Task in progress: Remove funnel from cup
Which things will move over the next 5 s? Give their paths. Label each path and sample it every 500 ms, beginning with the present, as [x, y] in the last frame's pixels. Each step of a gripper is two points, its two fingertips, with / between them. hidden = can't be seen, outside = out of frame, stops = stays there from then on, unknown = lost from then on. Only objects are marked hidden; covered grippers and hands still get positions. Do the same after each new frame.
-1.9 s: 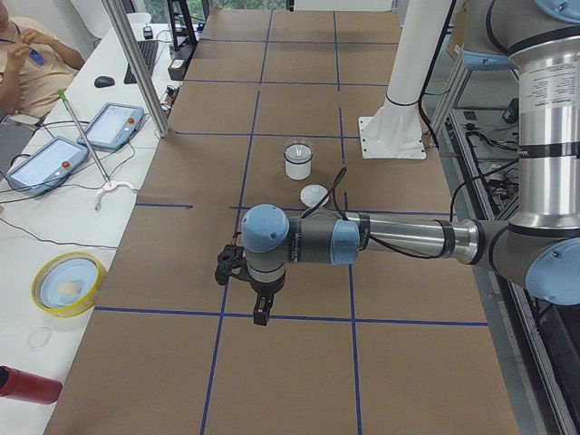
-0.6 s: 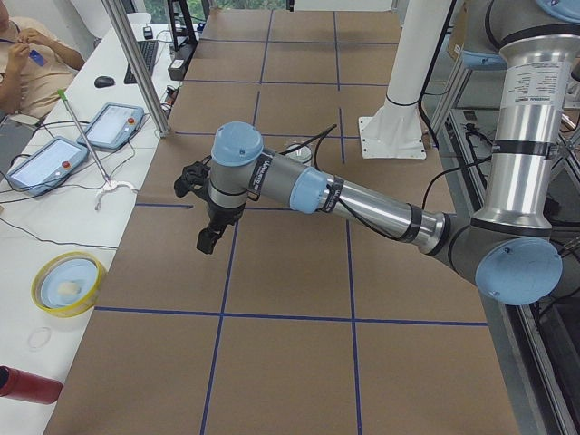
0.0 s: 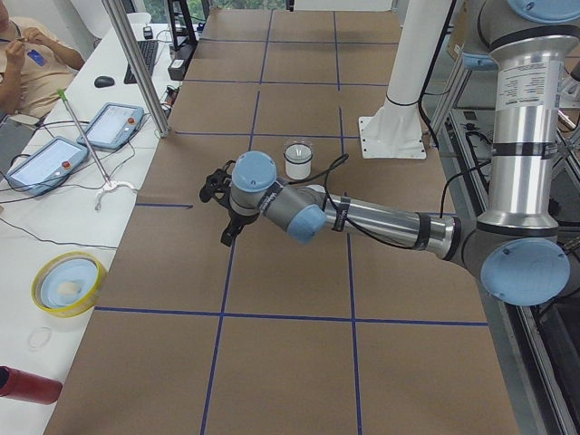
clear glass funnel: [298, 150] [298, 150] [298, 150] [298, 150] [298, 150] [298, 148] [298, 141] [286, 137] [251, 139] [237, 151] [225, 163]
robot gripper: [225, 246]/[228, 242] [253, 185]/[255, 181] [274, 148]/[275, 144] [289, 147]/[290, 143] [296, 145]/[296, 141] [297, 140]/[297, 137] [297, 132]/[297, 129] [285, 126]/[286, 123] [247, 126]/[251, 124] [232, 140]/[233, 136] [218, 155]/[217, 148]

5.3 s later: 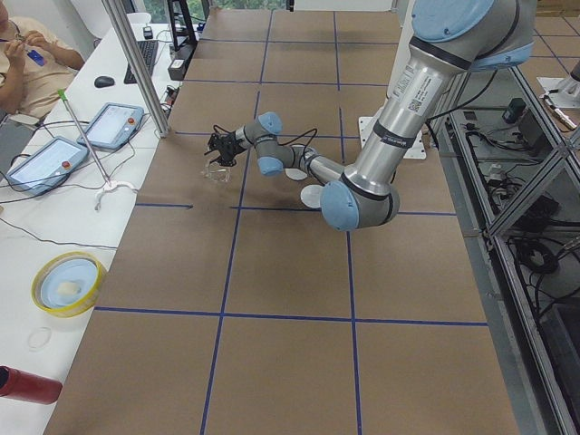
robot gripper: [210, 163]/[208, 155] [231, 165]/[231, 158] [252, 167]/[254, 161] [273, 168]/[278, 164] [288, 178]/[291, 174] [302, 188]/[304, 184] [314, 197]/[315, 192] stops

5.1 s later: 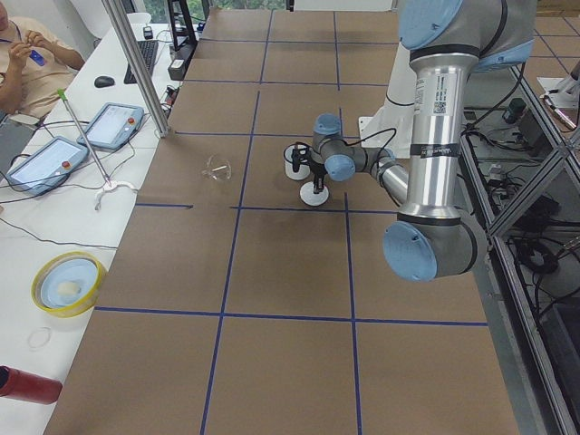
white round lid: [314, 193] [310, 177] [307, 160] [304, 144] [302, 145] [301, 146] [299, 148] stops
robot gripper: [316, 194]/[317, 189] [313, 176]/[314, 172] [310, 159]/[311, 155] [306, 142]/[307, 138] [304, 143]/[305, 139] [303, 145]/[303, 141] [301, 147]/[302, 143] stops

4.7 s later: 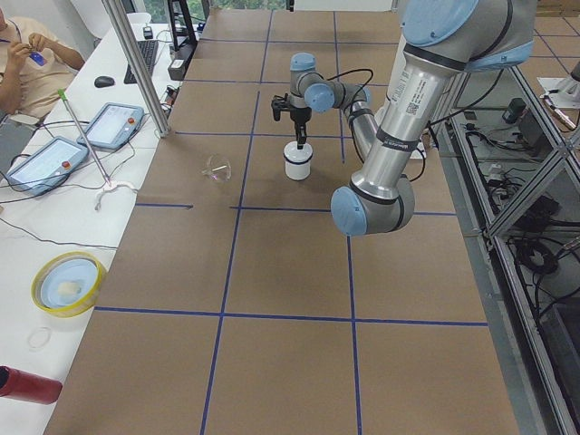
robot gripper: [300, 150]/[301, 145] [300, 150]/[300, 146] [296, 153]/[296, 148] [289, 157]/[290, 153] [277, 170]/[278, 165] [266, 241]/[268, 236] [263, 308]/[265, 303] [265, 315]/[266, 309] [268, 319]/[269, 314] [272, 321]/[273, 315] [276, 320]/[277, 314]

